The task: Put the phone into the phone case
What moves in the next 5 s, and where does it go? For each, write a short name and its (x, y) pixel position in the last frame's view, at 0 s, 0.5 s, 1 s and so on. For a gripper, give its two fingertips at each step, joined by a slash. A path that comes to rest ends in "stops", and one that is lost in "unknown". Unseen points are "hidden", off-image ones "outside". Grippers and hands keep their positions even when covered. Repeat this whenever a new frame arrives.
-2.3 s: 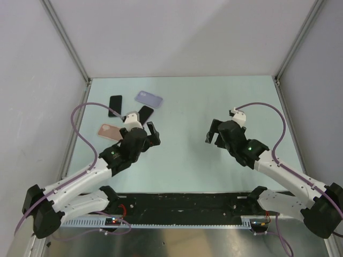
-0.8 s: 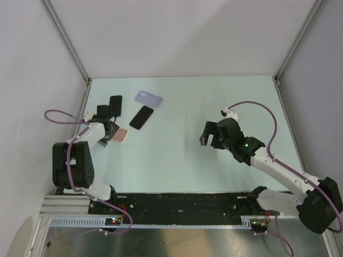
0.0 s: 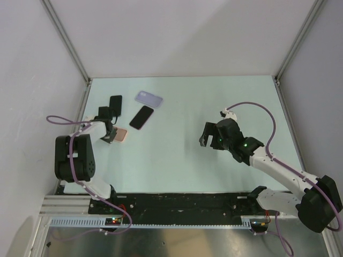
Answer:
pink phone case: (113, 133) (146, 134) (179, 136) (180, 138) stops
black phone with pink edge: (141, 117) (141, 117) (141, 117) (141, 117) hidden (141, 117) (141, 117) (142, 117) (142, 117) (143, 117) (142, 129)
robot's left gripper: (111, 139)/(111, 139) (135, 139)/(135, 139) (174, 139)/(174, 139) (175, 145)/(179, 141) (147, 128)/(162, 121) (132, 112)/(148, 115) (134, 112)/(149, 116) (136, 117)/(150, 120) (136, 118)/(150, 120) (136, 120)/(149, 122) (138, 131)/(150, 131)
robot's right gripper: (201, 139)/(218, 142) (202, 139)/(219, 141) (210, 134)/(227, 139) (208, 137)/(225, 142) (206, 137)/(222, 142) (204, 138)/(220, 142) stops

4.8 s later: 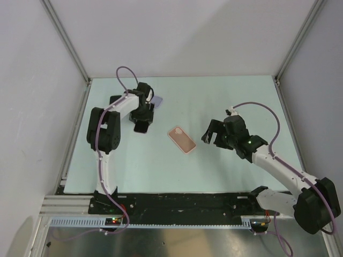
pink phone case: (182, 140) (182, 140) (182, 140) (182, 140) (182, 140) (182, 140) (182, 140) (182, 140) (182, 140) (178, 146) (172, 153)
black phone with pink edge: (143, 119) (142, 140) (162, 157) (168, 161) (173, 163) (174, 163) (184, 155) (198, 144) (199, 144) (194, 146) (187, 148)
robot's left gripper: (137, 123)/(149, 124) (137, 146)/(149, 140) (160, 162)/(170, 155) (167, 165)/(177, 157) (172, 167)/(183, 159) (173, 167)/(184, 160) (163, 150)/(178, 143) (161, 117)/(171, 118) (163, 128)/(172, 132) (168, 132)/(169, 133) (158, 149)/(158, 149)
robot's right gripper: (203, 138)/(218, 142) (205, 141)/(220, 145) (204, 148)/(219, 152) (188, 168)/(199, 168) (179, 166)/(186, 166) (182, 166)/(182, 166) (185, 159)/(186, 159) (204, 150)/(204, 150) (206, 149)/(206, 150) (204, 147)/(204, 148) (195, 150)/(195, 150)

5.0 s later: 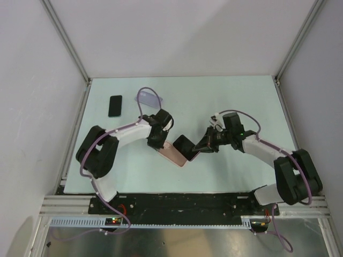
black phone with pink edge: (186, 148) (179, 152) (174, 155) (172, 156) (172, 155) (173, 155) (175, 155) (176, 155) (177, 153) stops
robot's left gripper: (158, 150)/(158, 150) (156, 155)/(156, 155) (156, 155)/(156, 155) (157, 155)/(157, 155) (157, 155)/(157, 155) (157, 155)/(157, 155) (157, 155)/(157, 155) (158, 155)/(158, 155) (161, 156)/(161, 156) stops
robot's right gripper: (194, 150)/(194, 150) (185, 159)/(185, 159) (180, 158)/(180, 158) (180, 157)/(180, 157) (180, 156)/(180, 156) (182, 155)/(185, 157) (187, 149)/(193, 153) (192, 155)/(201, 159) (186, 157)/(194, 161) (188, 156)/(192, 158) (188, 155)/(192, 156)

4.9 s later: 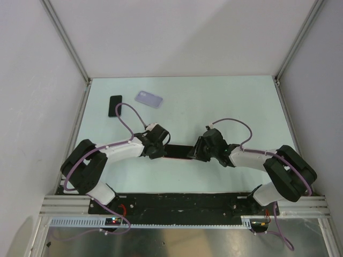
robot's left gripper: (162, 156)/(162, 156) (162, 156)/(162, 156) (159, 156)/(163, 156) (164, 145)/(171, 143) (161, 143)/(167, 142) (165, 141)/(166, 140) (166, 142)/(166, 142) (165, 143)/(165, 143) (164, 143)/(164, 143) (163, 144)/(164, 143) (161, 142)/(163, 141)
robot's right gripper: (188, 155)/(192, 157) (188, 153)/(191, 154) (188, 154)/(192, 155) (187, 154)/(190, 155) (186, 154)/(191, 155) (186, 154)/(191, 155) (186, 155)/(191, 155) (186, 154)/(191, 155) (186, 153)/(194, 154) (191, 152)/(199, 153) (189, 146)/(196, 147)

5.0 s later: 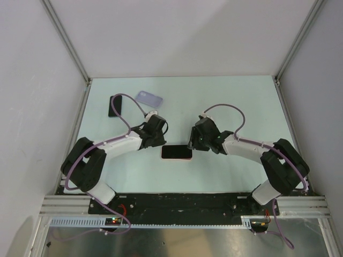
robot's left gripper: (161, 142)/(163, 141) (162, 144)/(163, 144) (163, 145)/(163, 145) (163, 145)/(163, 145) (165, 148)/(165, 148) (166, 146)/(166, 146) (166, 145)/(166, 145) (160, 145)/(162, 145) (155, 154)/(155, 154) (160, 152)/(160, 152) (161, 152)/(161, 152)
robot's right gripper: (188, 146)/(196, 147) (189, 147)/(196, 148) (188, 147)/(194, 148) (186, 149)/(192, 149) (186, 149)/(192, 149) (186, 149)/(192, 149) (185, 149)/(192, 150) (189, 150)/(195, 150) (189, 151)/(194, 151) (190, 152)/(193, 152) (191, 153)/(192, 153)

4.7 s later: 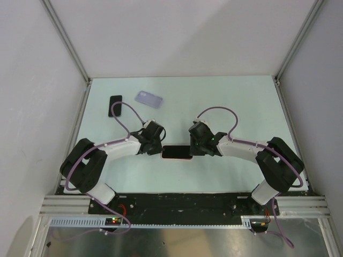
robot's left gripper: (161, 152)/(161, 152) (161, 152)/(161, 152) (161, 152)/(161, 152) (161, 152)/(161, 152) (161, 151)/(161, 151) (158, 153)/(158, 153) (167, 163)/(167, 163) (167, 155)/(167, 155) (168, 148)/(168, 148) (168, 156)/(168, 156) (170, 158)/(170, 158)
robot's right gripper: (190, 153)/(193, 153) (191, 153)/(192, 153) (191, 154)/(192, 154) (191, 155)/(192, 155) (190, 155)/(193, 155) (191, 136)/(194, 137) (189, 142)/(191, 142) (191, 154)/(194, 154) (193, 157)/(196, 157) (189, 161)/(191, 160) (188, 163)/(190, 163)

